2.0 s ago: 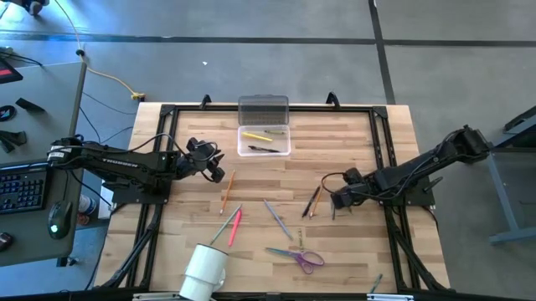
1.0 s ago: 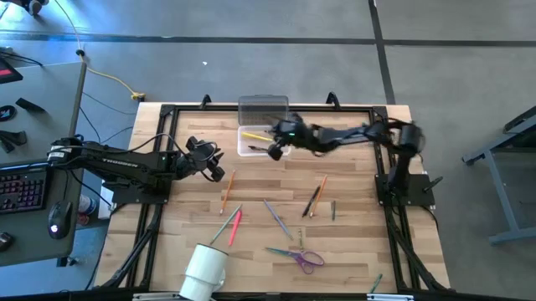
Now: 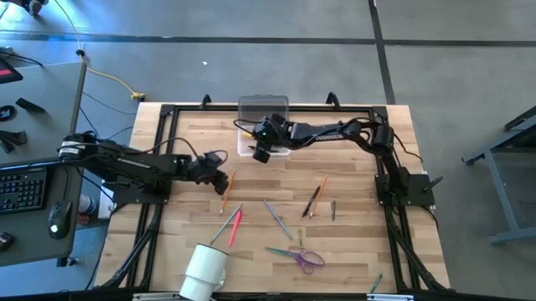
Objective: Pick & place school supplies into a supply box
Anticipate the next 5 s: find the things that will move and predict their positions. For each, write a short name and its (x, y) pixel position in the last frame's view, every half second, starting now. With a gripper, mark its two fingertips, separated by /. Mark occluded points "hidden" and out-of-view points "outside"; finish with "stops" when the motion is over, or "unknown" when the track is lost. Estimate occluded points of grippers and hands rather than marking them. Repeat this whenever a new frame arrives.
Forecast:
orange pencil: (227, 192) hidden hidden hidden (205, 184) stops
robot's left gripper: (226, 174)/(229, 177) (230, 174)/(233, 178) (231, 175)/(235, 178) (228, 175)/(230, 177) (238, 171)/(239, 174) (207, 169)/(209, 174) (198, 169)/(198, 170) (211, 173)/(214, 180) (215, 174)/(219, 182) (215, 174)/(220, 181) (218, 171)/(222, 179)

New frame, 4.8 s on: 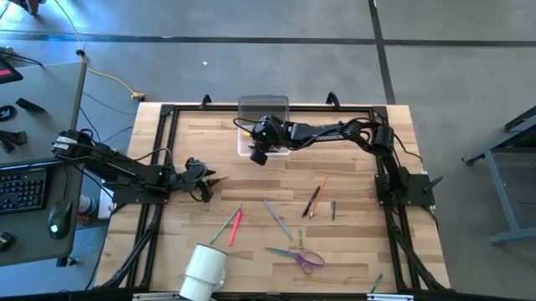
robot's left gripper: (215, 173)/(220, 181) (217, 170)/(222, 178) (220, 169)/(224, 177) (220, 169)/(224, 177) (228, 187)/(228, 196) (219, 186)/(220, 194) (223, 186)/(224, 190) (225, 184)/(226, 188) (234, 180)/(234, 181) (234, 166)/(236, 171) (208, 132)/(214, 137)
robot's right gripper: (254, 142)/(256, 138) (254, 142)/(256, 138) (254, 142)/(256, 137) (253, 142)/(255, 138) (252, 146)/(254, 142) (252, 146)/(254, 142) (253, 146)/(254, 142) (254, 147)/(256, 143) (254, 151)/(255, 147) (244, 178)/(244, 173) (228, 192)/(226, 183)

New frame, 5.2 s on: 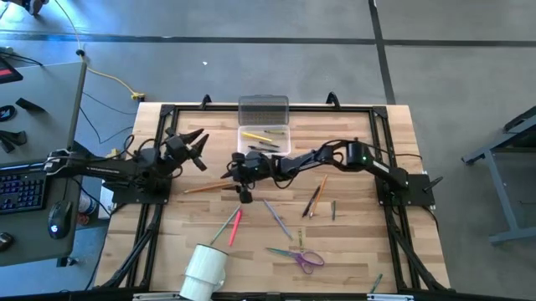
orange pencil: (208, 188) (208, 188) (208, 187) hidden hidden (265, 145) stops
robot's left gripper: (203, 130)/(209, 135) (205, 133)/(210, 139) (205, 133)/(210, 139) (204, 133)/(210, 139) (204, 133)/(210, 139) (205, 135)/(210, 140) (206, 138)/(211, 143) (206, 140)/(211, 145) (209, 144)/(214, 149) (209, 144)/(214, 149) (206, 140)/(211, 144)
robot's right gripper: (223, 189)/(221, 180) (222, 189)/(221, 180) (226, 189)/(226, 187) (227, 176)/(227, 175) (274, 147)/(274, 147) (269, 147)/(269, 146) (261, 165)/(261, 157) (294, 208)/(291, 200) (307, 213)/(304, 207) (311, 206)/(308, 200) (311, 205)/(308, 200)

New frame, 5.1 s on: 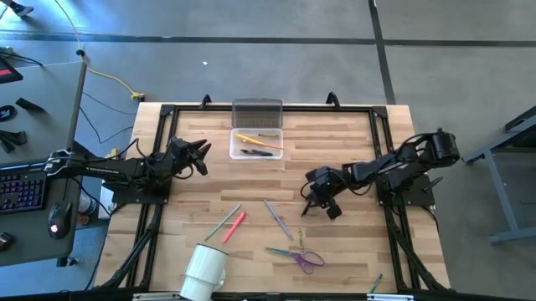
black pen: (311, 201) (308, 205) (299, 205) (290, 201) (276, 176) (262, 150) stops
robot's right gripper: (311, 206)/(308, 200) (306, 208)/(305, 207) (294, 208)/(293, 205) (282, 204)/(282, 202) (250, 153)/(250, 152) (252, 142)/(252, 140) (255, 148)/(255, 141) (261, 145)/(263, 139) (257, 144)/(257, 143) (255, 145)/(256, 142) (254, 163)/(254, 157)

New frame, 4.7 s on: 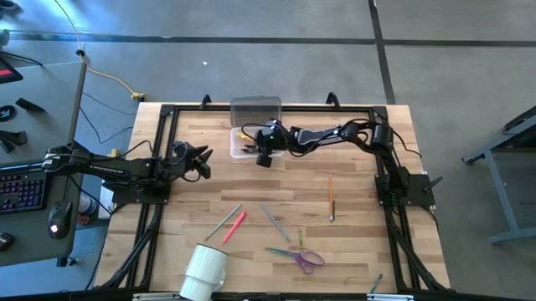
orange pencil: (331, 197) (331, 197) (331, 197) (329, 196) (327, 196) (324, 196) (318, 195) (312, 195) (299, 191) hidden hidden
robot's right gripper: (253, 145)/(255, 140) (283, 195)/(280, 190) (321, 221)/(317, 216) (337, 220)/(332, 216) (326, 221)/(322, 217) (317, 219)/(313, 215) (319, 213)/(316, 209) (313, 216)/(312, 215) (278, 200)/(278, 200) (239, 161)/(239, 161) (235, 140)/(235, 139)

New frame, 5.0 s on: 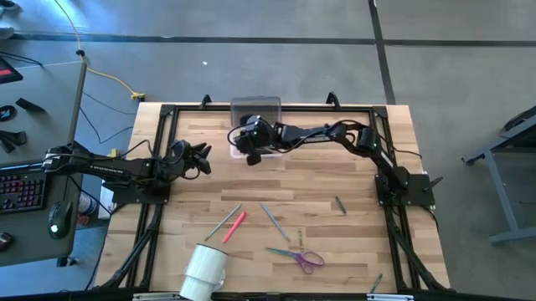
dark green crayon: (341, 205) (341, 205) (341, 205) (341, 205) (341, 205) (341, 205) hidden hidden hidden hidden (279, 151)
robot's left gripper: (206, 144)/(211, 146) (205, 144)/(211, 146) (205, 144)/(211, 146) (206, 144)/(211, 147) (206, 144)/(211, 147) (206, 143)/(211, 145) (201, 138)/(207, 140) (200, 137)/(206, 139) (201, 138)/(207, 140) (202, 137)/(208, 138) (202, 133)/(206, 134)
robot's right gripper: (235, 140)/(235, 139) (234, 143)/(234, 140) (246, 175)/(245, 172) (295, 175)/(294, 172) (331, 196)/(331, 193) (338, 204)/(340, 201) (338, 203)/(340, 199) (337, 203)/(340, 199) (337, 202)/(339, 200) (309, 193)/(310, 193) (275, 149)/(275, 149)

